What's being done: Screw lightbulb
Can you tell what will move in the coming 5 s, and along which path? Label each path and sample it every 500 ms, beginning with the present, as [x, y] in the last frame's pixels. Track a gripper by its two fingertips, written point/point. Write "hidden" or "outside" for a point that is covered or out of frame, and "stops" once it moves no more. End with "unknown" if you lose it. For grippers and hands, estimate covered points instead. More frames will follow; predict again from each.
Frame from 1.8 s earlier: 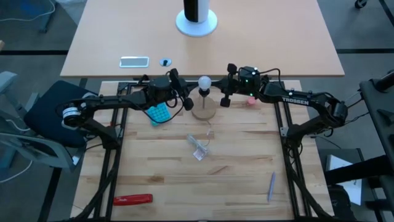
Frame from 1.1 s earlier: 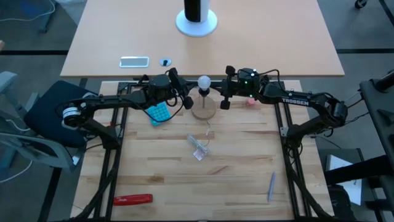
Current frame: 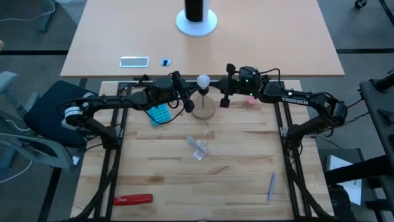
robot's left gripper: [199, 87]/[199, 87] [197, 84]/[197, 84] [195, 72]/[195, 72] [198, 75]/[198, 75] [200, 78]/[200, 78] [200, 82]/[200, 82] [200, 87]/[200, 87] [195, 75]/[195, 75] [200, 84]/[200, 84] [195, 80]/[195, 80] [198, 81]/[198, 81]

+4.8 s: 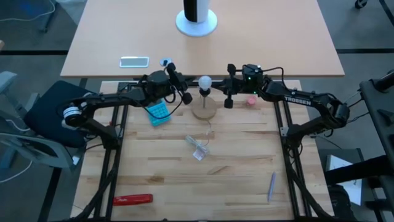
robot's left gripper: [195, 77]/[195, 77] [200, 85]/[200, 85] [198, 82]/[198, 82] [200, 79]/[200, 79] [202, 84]/[202, 84] [199, 78]/[199, 78] [202, 80]/[202, 80] [203, 83]/[203, 83] [200, 79]/[200, 79] [203, 80]/[203, 80] [203, 82]/[203, 82]

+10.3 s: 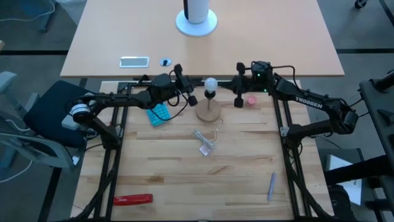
robot's left gripper: [203, 78]/[203, 78] [206, 84]/[206, 84] [206, 86]/[206, 86] [203, 79]/[203, 79] [207, 85]/[207, 85] [205, 84]/[205, 84] [204, 85]/[204, 85] [205, 87]/[205, 87] stops
robot's right gripper: [221, 85]/[221, 85] [219, 87]/[219, 87] [217, 83]/[217, 83] [218, 86]/[218, 86] [217, 82]/[217, 82] [218, 81]/[218, 81] [222, 85]/[222, 85] [217, 90]/[217, 86] [214, 93]/[213, 84] [210, 94]/[209, 85] [208, 92]/[208, 86]

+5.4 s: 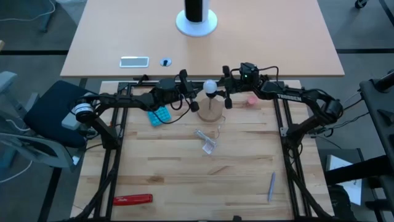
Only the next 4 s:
white light bulb: [210, 87] [221, 74] [220, 76] [223, 86] [224, 91] [223, 93] [223, 94] hidden hidden
robot's left gripper: [207, 87]/[207, 87] [205, 86]/[205, 86] [204, 84]/[204, 84] [197, 86]/[197, 86] [189, 89]/[189, 89] [177, 89]/[177, 89] [176, 91]/[176, 91] [169, 93]/[169, 93] [153, 101]/[153, 101]
robot's right gripper: [209, 90]/[208, 86] [224, 76]/[225, 73] [223, 82]/[225, 80] [225, 93]/[226, 91] [228, 100]/[229, 98] [227, 100]/[229, 97] [225, 102]/[229, 97] [222, 90]/[225, 84] [207, 108]/[206, 101]

